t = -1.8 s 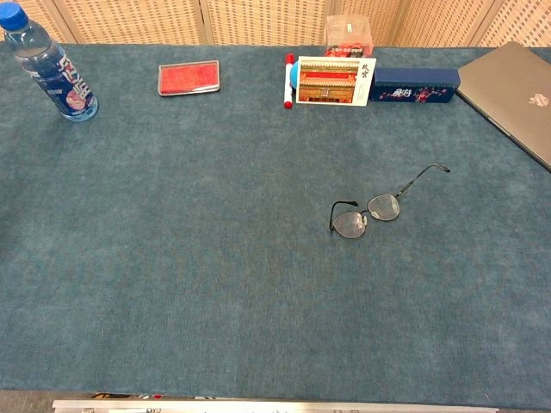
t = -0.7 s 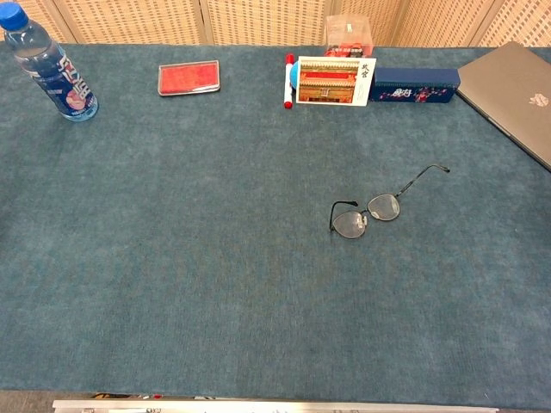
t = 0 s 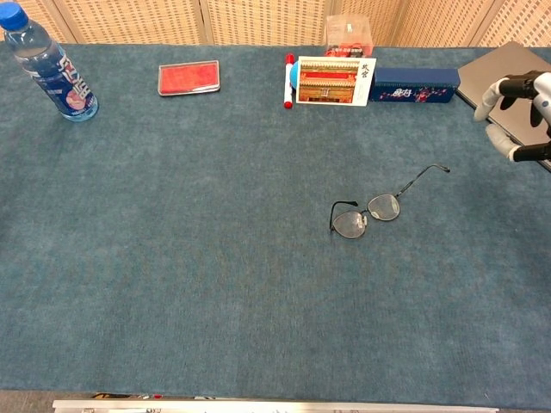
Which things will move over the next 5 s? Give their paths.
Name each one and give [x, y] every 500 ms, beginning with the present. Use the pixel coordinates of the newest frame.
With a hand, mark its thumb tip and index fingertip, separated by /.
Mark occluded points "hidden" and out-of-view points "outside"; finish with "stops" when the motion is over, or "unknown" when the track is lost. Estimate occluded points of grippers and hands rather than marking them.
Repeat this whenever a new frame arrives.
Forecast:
thin metal-framed eyeglasses: [377, 207] [377, 207] [377, 207] [376, 209] [372, 213] [368, 215] [367, 217] [368, 217] [371, 217] [374, 219] [377, 218]
right robot hand: [489, 128]/[478, 119] [467, 138]/[456, 129] [446, 146]/[435, 136] [427, 156]/[419, 141] [410, 167]/[404, 147] [397, 176]/[391, 156] [389, 186]/[383, 166] [384, 194]/[378, 174] [381, 200]/[375, 182] [380, 206]/[372, 188] [381, 206]/[375, 188]

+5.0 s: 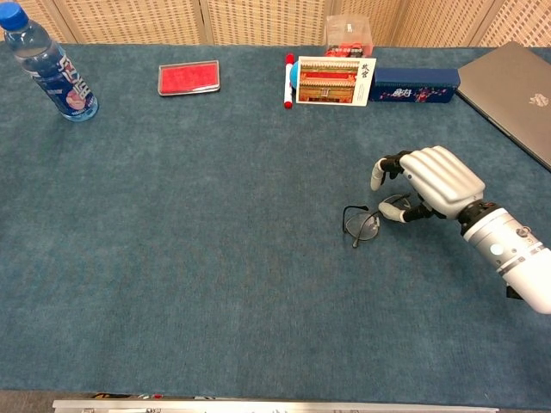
right robot hand: [381, 206]/[375, 188] [375, 188]/[368, 168] [363, 161]/[354, 141] [341, 183]/[329, 167] [331, 202]/[318, 186] [344, 197]/[331, 183] [363, 187]/[352, 176] [383, 182]/[371, 169] [393, 182]/[381, 170] [402, 184]/[392, 173] [406, 192]/[397, 181]

